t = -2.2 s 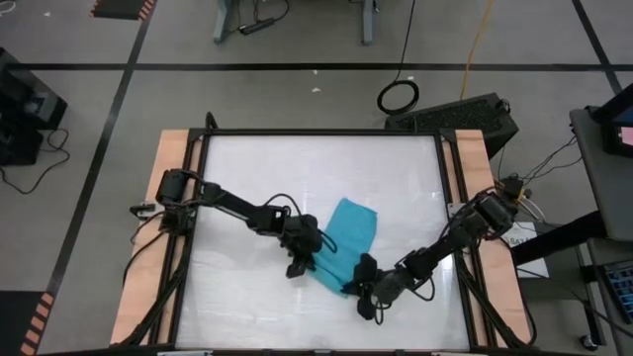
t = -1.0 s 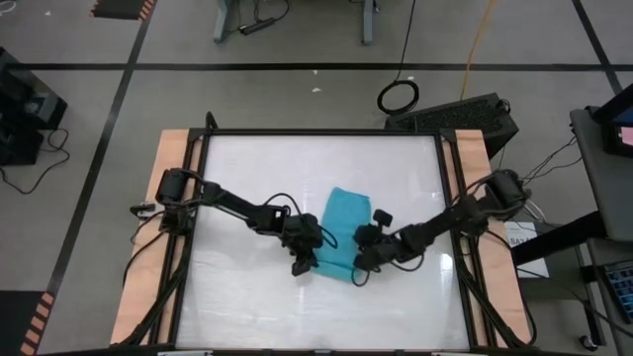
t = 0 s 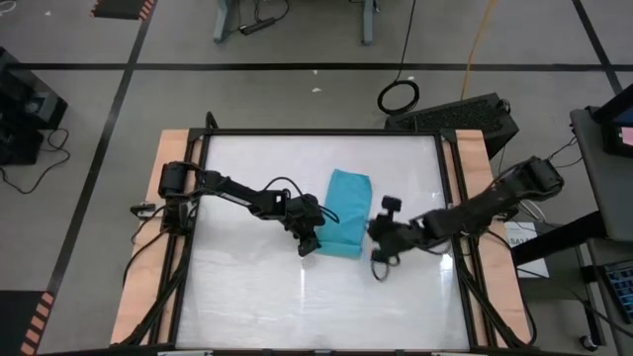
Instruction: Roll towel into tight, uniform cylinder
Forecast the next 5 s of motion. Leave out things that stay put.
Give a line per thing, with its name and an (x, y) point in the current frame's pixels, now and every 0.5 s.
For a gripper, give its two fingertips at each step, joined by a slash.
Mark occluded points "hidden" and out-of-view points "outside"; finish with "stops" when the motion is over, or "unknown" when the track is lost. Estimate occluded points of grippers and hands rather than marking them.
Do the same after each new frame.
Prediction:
turquoise towel: (343, 215) (343, 215) (342, 216) (338, 218) (338, 218) (339, 218) (341, 218) (344, 221) (349, 230) (351, 235) (350, 237)
robot's left gripper: (317, 247)/(317, 248) (318, 248)/(318, 249) (317, 250)/(318, 251) (316, 253)/(316, 256) (321, 243)/(319, 254) (326, 253)/(323, 262) (327, 252)/(324, 260) (327, 253)/(327, 254) (325, 265)/(325, 266) (330, 270)/(330, 270) (329, 271)/(328, 272)
robot's right gripper: (364, 225)/(365, 221) (355, 266)/(356, 255) (353, 260)/(354, 252) (355, 253)/(355, 252) (355, 255)/(355, 255) (354, 259)/(354, 259) (354, 260)/(354, 260) (355, 264)/(355, 263) (358, 278)/(358, 272) (355, 287)/(354, 273) (355, 279)/(356, 272)

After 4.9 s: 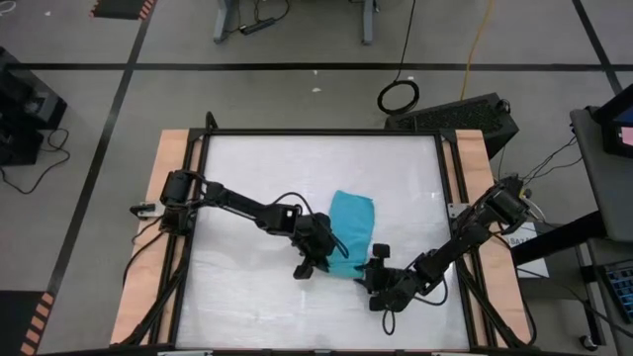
turquoise towel: (349, 235) (352, 242) (354, 244) (359, 249) (361, 250) (362, 249) (362, 249) (362, 248) stops
robot's left gripper: (329, 271)/(328, 272) (333, 273)/(333, 274) (332, 269)/(332, 270) (332, 271)/(332, 272) (333, 271)/(333, 271) (333, 270)/(333, 271) (335, 271)/(334, 272) (335, 270)/(333, 274) (341, 278)/(333, 289) (348, 273)/(343, 281) (349, 269)/(345, 277)
robot's right gripper: (355, 279)/(355, 268) (357, 287)/(357, 285) (358, 290)/(358, 288) (360, 297)/(360, 296) (369, 306)/(369, 301) (358, 301)/(356, 290) (347, 291)/(347, 288) (353, 281)/(353, 281) (355, 281)/(355, 281) stops

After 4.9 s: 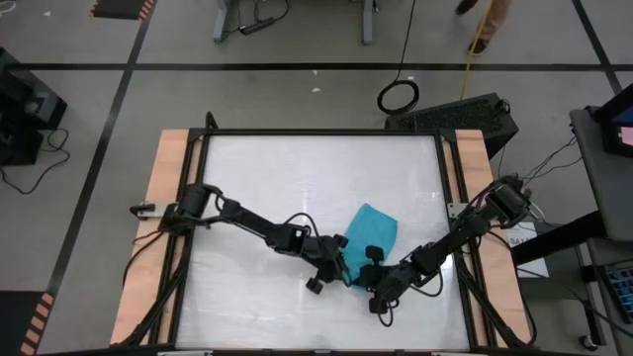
turquoise towel: (364, 247) (371, 249) (371, 250) (367, 244) (357, 232) (351, 228) stops
robot's left gripper: (348, 271)/(344, 279) (348, 269)/(344, 277) (346, 268)/(342, 277) (343, 265)/(339, 274) (335, 252)/(334, 261) stops
robot's right gripper: (354, 284)/(354, 284) (355, 288)/(355, 287) (376, 251)/(378, 246) (371, 239)/(373, 234) (360, 221)/(361, 216) (354, 217)/(355, 213) (355, 211)/(357, 207) (357, 213)/(358, 206) (358, 259)/(356, 248) (358, 267)/(356, 254) (360, 262)/(360, 255)

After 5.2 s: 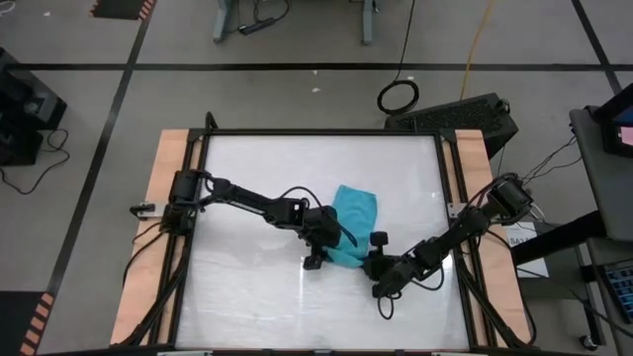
turquoise towel: (350, 226) (350, 226) (350, 226) (350, 226) (351, 227) (348, 235) (346, 242) stops
robot's left gripper: (336, 250)/(334, 261) (327, 258)/(320, 269) (330, 254)/(321, 265) (328, 248)/(318, 259) (326, 250)/(323, 253) (318, 269)/(318, 269) (323, 274)/(322, 274) stops
robot's right gripper: (360, 260)/(360, 258) (360, 261)/(360, 260) (360, 262)/(360, 260) (360, 262)/(360, 261) (360, 263)/(360, 261) (371, 275)/(369, 261) (362, 288)/(359, 273) (356, 290)/(353, 277) (358, 280)/(357, 267) (360, 273)/(360, 271) (361, 282)/(361, 281)

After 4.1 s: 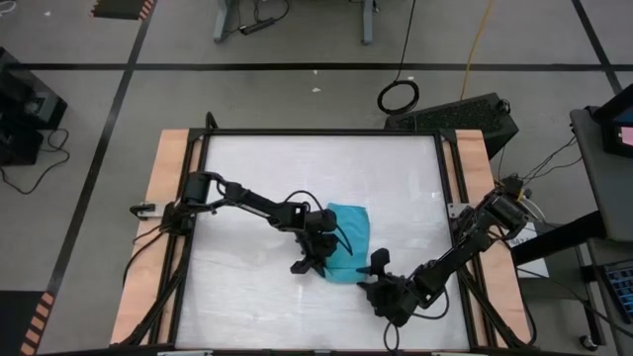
robot's left gripper: (324, 277)/(323, 278) (323, 277)/(322, 278) (326, 273)/(324, 277) (329, 264)/(322, 274) (337, 265)/(330, 274) (338, 269)/(330, 277) (341, 258)/(330, 270) (334, 264)/(328, 270) (329, 272)/(329, 273) stops
robot's right gripper: (359, 278)/(358, 266) (359, 275)/(359, 274) (361, 282)/(361, 282) (365, 280)/(365, 280) (365, 282)/(366, 281) (365, 282)/(366, 281) (365, 282)/(365, 282) (365, 282)/(365, 281) (365, 281)/(366, 280) (366, 290)/(369, 275) (372, 284)/(374, 270)

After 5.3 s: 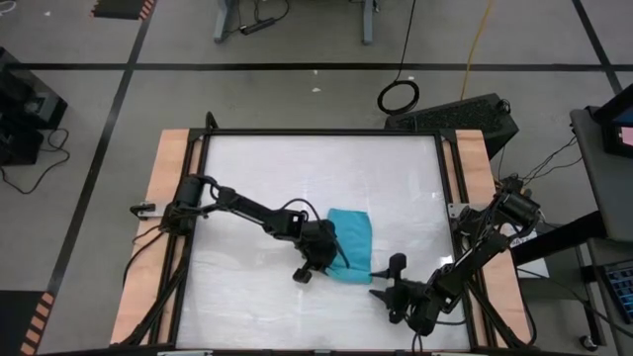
robot's left gripper: (327, 273)/(327, 274) (328, 271)/(328, 271) (328, 269)/(327, 270) (326, 273)/(325, 273) (325, 274)/(324, 275) (325, 273)/(324, 275) (329, 269)/(323, 279) (330, 285)/(321, 293) (335, 286)/(328, 291) (336, 273)/(328, 278) (329, 275)/(329, 276)
robot's right gripper: (370, 289)/(370, 274) (367, 287)/(367, 273) (365, 286)/(365, 273) (361, 279)/(361, 266) (360, 274)/(360, 262) (359, 271)/(359, 270) (361, 287)/(361, 286) (362, 288)/(362, 287) (361, 289)/(361, 288) (360, 289)/(360, 288) (361, 293)/(360, 282)

